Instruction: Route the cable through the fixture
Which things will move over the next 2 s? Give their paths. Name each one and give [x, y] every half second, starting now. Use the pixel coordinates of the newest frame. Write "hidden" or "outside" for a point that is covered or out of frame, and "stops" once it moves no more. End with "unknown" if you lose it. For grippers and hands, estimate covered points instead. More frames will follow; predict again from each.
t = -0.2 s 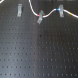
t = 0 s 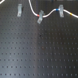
white cable with colored bands: [44, 16] [41, 16] [39, 16] stops

